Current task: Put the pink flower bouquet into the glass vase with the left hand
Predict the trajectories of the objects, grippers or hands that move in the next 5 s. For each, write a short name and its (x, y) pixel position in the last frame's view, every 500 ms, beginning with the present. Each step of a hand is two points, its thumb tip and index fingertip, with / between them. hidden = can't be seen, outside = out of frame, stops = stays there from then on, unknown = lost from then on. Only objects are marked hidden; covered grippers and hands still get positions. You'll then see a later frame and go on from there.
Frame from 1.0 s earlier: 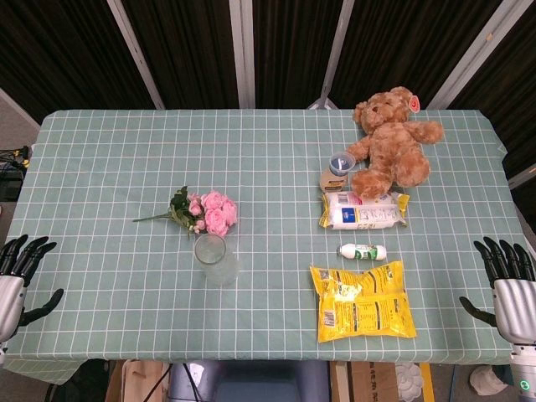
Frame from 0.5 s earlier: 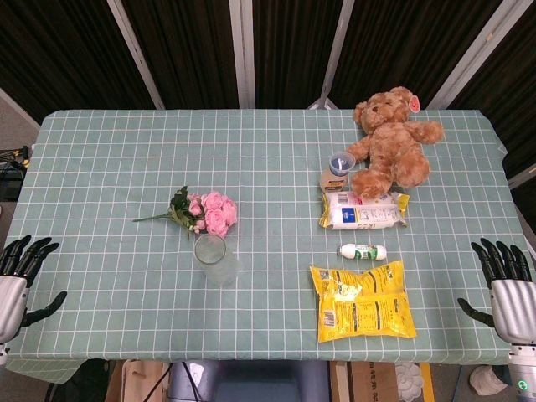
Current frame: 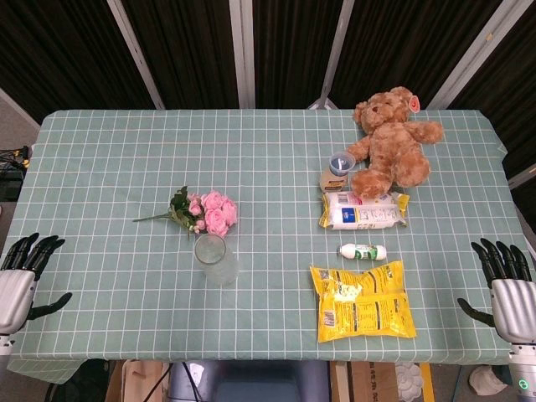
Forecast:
pink flower bouquet: (200, 213) (200, 213) (200, 213) (200, 213) (200, 214) (199, 216) (197, 212) (183, 194) (122, 159) (147, 193) (188, 218)
left robot hand: (71, 294)/(64, 240) (119, 264)/(123, 213) (171, 250)/(178, 201) (198, 242)/(206, 192) (191, 238)/(197, 189) (199, 230)/(210, 198) (196, 227)/(205, 193) (180, 215)/(183, 173) (127, 197)/(119, 168) (152, 234)/(151, 188) (186, 254)/(186, 213)
right robot hand: (458, 299)/(472, 243) (456, 300)/(469, 244) (457, 300)/(468, 244) (456, 300)/(469, 244) (453, 301)/(464, 245) (452, 301)/(463, 245) (453, 302)/(464, 246) (451, 304)/(462, 247) (447, 305)/(458, 249) (451, 303)/(464, 247) (454, 302)/(467, 246)

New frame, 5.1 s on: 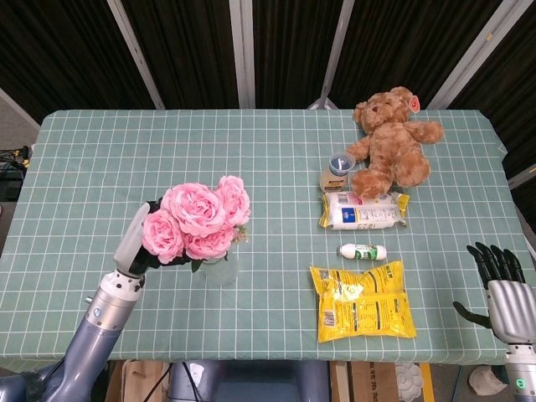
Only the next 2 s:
pink flower bouquet: (196, 223) (207, 232) (222, 250) (204, 253) (193, 256)
left robot hand: (193, 258)/(193, 218) (199, 264)/(206, 212) (204, 276)/(220, 204) (179, 276)/(201, 201) (125, 274)/(139, 209)

